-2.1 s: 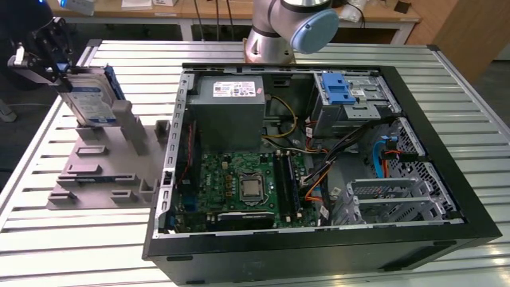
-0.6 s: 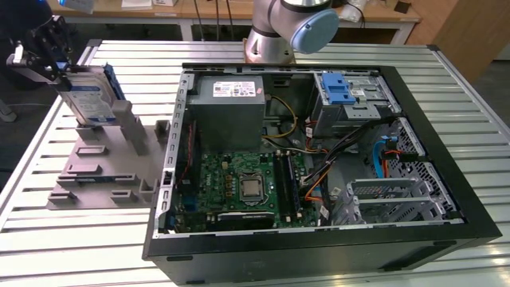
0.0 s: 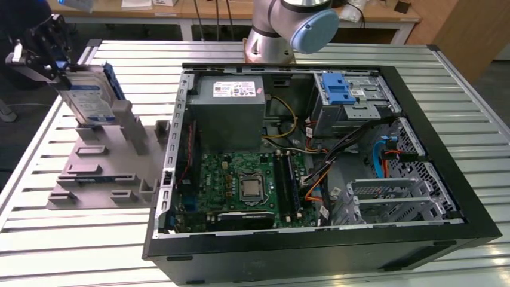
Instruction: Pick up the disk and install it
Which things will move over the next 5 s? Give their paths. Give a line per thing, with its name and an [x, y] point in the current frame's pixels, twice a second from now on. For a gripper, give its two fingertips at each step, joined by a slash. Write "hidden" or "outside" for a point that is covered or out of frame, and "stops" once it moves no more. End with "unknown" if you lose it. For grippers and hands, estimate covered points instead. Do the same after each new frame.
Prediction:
hard disk in blue caddy: [92, 94] [92, 94] [91, 93] [91, 92] [91, 91] [91, 90] [90, 89] [89, 87] [88, 86] stops
black robot gripper: [65, 89]/[69, 72] [65, 89]/[69, 71] [64, 88]/[68, 70] [64, 87]/[68, 69] [63, 86]/[67, 69] [63, 85]/[67, 68] [62, 83]/[66, 66] [61, 82]/[65, 64] [60, 81]/[64, 63] [59, 79]/[63, 61] [58, 77]/[62, 59]

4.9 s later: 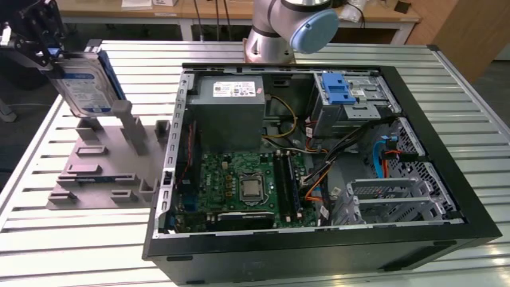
hard disk in blue caddy: [87, 84] [86, 82] [85, 80] [85, 79] [84, 77] [84, 76] stops
black robot gripper: [58, 77]/[62, 60] [57, 76]/[61, 58] [56, 74]/[60, 56] [55, 72]/[59, 54] [54, 70]/[58, 52] [53, 69]/[57, 51] [52, 68]/[56, 50] stops

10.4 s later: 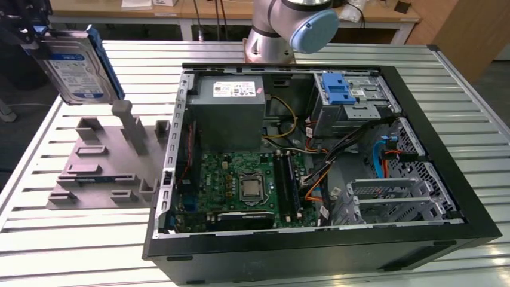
hard disk in blue caddy: [80, 65] [79, 65] [79, 65] [78, 64] [78, 63] [77, 61] [76, 59] [75, 56] [74, 53] [73, 51] [71, 47]
black robot gripper: [45, 57]/[49, 38] [44, 56]/[48, 37] [44, 56]/[48, 37] [43, 55]/[47, 36] [43, 55]/[47, 35] [41, 53]/[46, 33] [39, 50]/[44, 30] [37, 47]/[42, 28] [35, 44]/[40, 24] [33, 41]/[38, 21] [30, 37]/[35, 17]

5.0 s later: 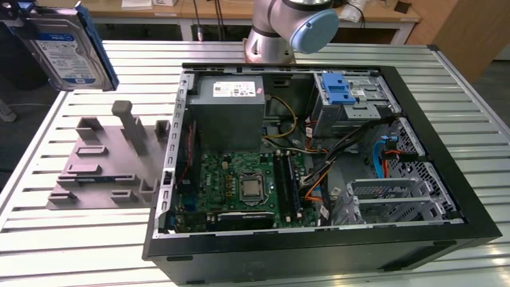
hard disk in blue caddy: [71, 47] [69, 44] [67, 40] [65, 36] [62, 32] [60, 28] [59, 26] [58, 24] [56, 26] [53, 30] [53, 31]
black robot gripper: [30, 37]/[35, 17] [27, 33]/[32, 12] [25, 29]/[29, 7] [22, 25]/[26, 3] [18, 20]/[23, 0] [15, 15]/[20, 0] [13, 13]/[18, 0] [12, 11]/[17, 0] [8, 13]/[14, 0] [4, 18]/[10, 0] [5, 18]/[10, 0]

